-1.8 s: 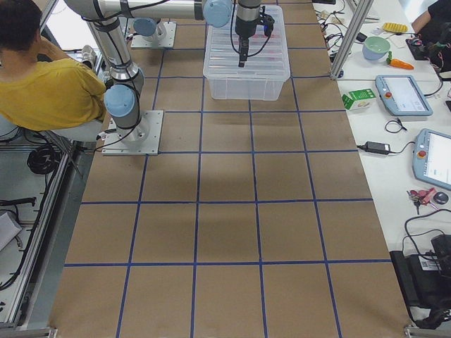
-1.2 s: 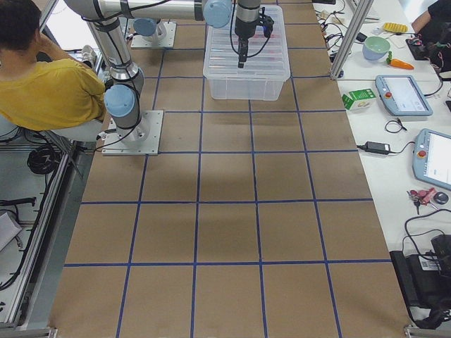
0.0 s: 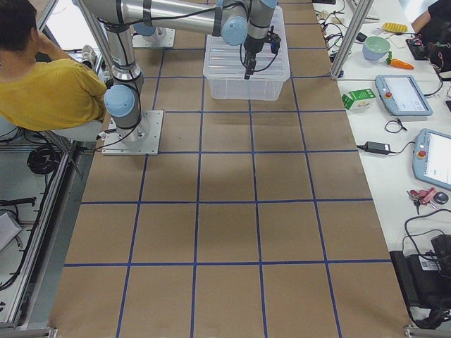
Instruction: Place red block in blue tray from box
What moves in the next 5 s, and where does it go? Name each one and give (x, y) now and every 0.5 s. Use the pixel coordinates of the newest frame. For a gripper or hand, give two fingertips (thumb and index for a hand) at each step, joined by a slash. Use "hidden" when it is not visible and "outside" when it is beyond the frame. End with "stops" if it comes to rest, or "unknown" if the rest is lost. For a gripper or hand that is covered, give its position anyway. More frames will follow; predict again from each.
clear plastic box lid: (247, 41) (247, 41) (247, 41) (247, 43) (249, 48) (249, 53) (249, 58) (249, 61) (249, 64) stops
hand of person in yellow shirt: outside outside outside outside outside outside (41, 35)/(41, 29) (59, 45)/(60, 40) (78, 55)/(78, 51) (94, 64)/(96, 60) (99, 65)/(101, 61)
robot's right gripper: (246, 65)/(246, 78) (250, 71)/(250, 85) (250, 75)/(251, 88) (250, 78)/(251, 91) (253, 84)/(253, 98) (255, 92)/(255, 106) (255, 96)/(255, 110) (256, 101)/(256, 116) (256, 104)/(256, 119) stops

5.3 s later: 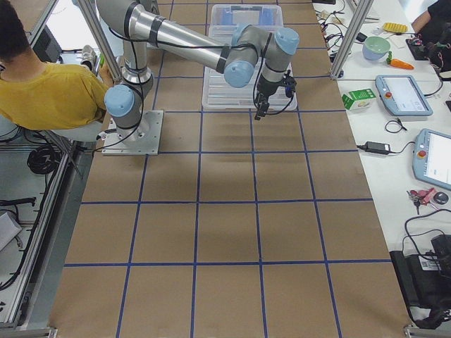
green-handled reaching tool: hidden (30, 39) hidden hidden hidden (17, 32) (24, 36) (32, 40) (34, 38) (32, 29) (29, 21)
hand of person in yellow shirt: (101, 66)/(104, 61) (49, 47)/(51, 38) outside outside outside (23, 30)/(27, 23) (26, 32)/(28, 25) (29, 35)/(28, 28) (29, 34)/(29, 27) (28, 29)/(29, 21) (26, 25)/(29, 15)
robot's left gripper: outside outside/(237, 8) (237, 16)/(235, 24) (238, 20)/(235, 28) (238, 25)/(235, 34) (238, 30)/(236, 38) (237, 33)/(235, 41) (236, 34)/(235, 42) (236, 35)/(236, 44) (236, 37)/(236, 45) (237, 41)/(237, 44)
robot's right gripper: (257, 104)/(257, 119) (254, 88)/(254, 104) (244, 69)/(242, 84) (241, 56)/(240, 70) (241, 54)/(240, 68) (240, 52)/(238, 66) stops

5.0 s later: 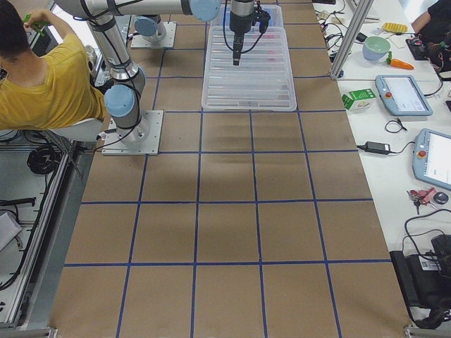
green-handled reaching tool: (30, 21) (19, 10) (8, 7) (9, 10) (10, 12) hidden hidden hidden (2, 27) (10, 28) (14, 30)
hand of person in yellow shirt: (26, 25)/(29, 15) (17, 13)/(17, 5) (2, 6)/(6, 3) (5, 12)/(6, 5) (8, 15)/(6, 6) outside outside outside (0, 23)/(1, 17) (6, 24)/(10, 25) (8, 26)/(14, 31)
robot's left gripper: (237, 41)/(237, 44) (238, 40)/(238, 43) (242, 32)/(242, 35) (243, 13)/(243, 16) outside outside (246, 5)/(246, 8) (245, 12)/(244, 14) (246, 6)/(246, 11) outside outside
robot's right gripper: (238, 52)/(236, 65) (238, 51)/(236, 65) (238, 51)/(236, 64) (238, 51)/(236, 64) (238, 51)/(236, 64) (238, 51)/(236, 64) (238, 51)/(236, 64) (238, 51)/(236, 64) (237, 52)/(235, 65) (237, 53)/(235, 66) (241, 68)/(238, 81)

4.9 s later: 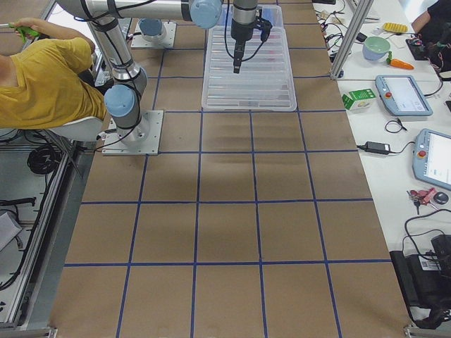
clear plastic box lid: (249, 68) (249, 68) (249, 68) (249, 68) (249, 67) (249, 63) (248, 57) (248, 51) (248, 46) (248, 44) (247, 42)
green-handled reaching tool: (16, 29) (10, 33) (5, 34) hidden hidden hidden hidden hidden (4, 26) hidden hidden
hand of person in yellow shirt: (11, 25)/(17, 30) (2, 28)/(7, 34) (0, 28)/(1, 35) outside outside outside (0, 14)/(1, 18) (0, 16)/(2, 21) (0, 20)/(2, 24) (6, 24)/(7, 25) (13, 29)/(13, 25)
robot's right gripper: (239, 60)/(237, 74) (246, 89)/(243, 104) (250, 110)/(249, 126) (248, 116)/(247, 133) (246, 115)/(246, 131) (247, 110)/(247, 126) (247, 102)/(247, 118) (247, 94)/(247, 109) (246, 88)/(246, 102) (245, 84)/(246, 98) (244, 82)/(245, 96)

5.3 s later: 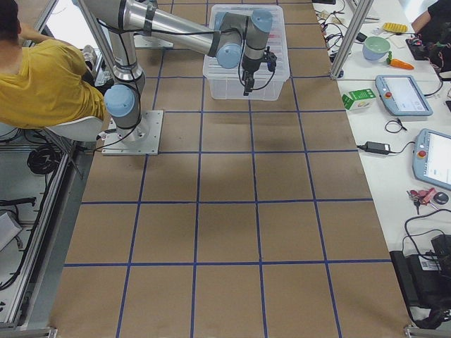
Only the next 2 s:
green-handled reaching tool: hidden hidden hidden (43, 42) (70, 50)
hand of person in yellow shirt: (17, 31)/(16, 25) outside outside (44, 45)/(52, 42) outside
robot's right gripper: (244, 81)/(245, 95) (247, 70)/(249, 84) (241, 55)/(241, 69) (236, 52)/(235, 67) (235, 53)/(234, 67)

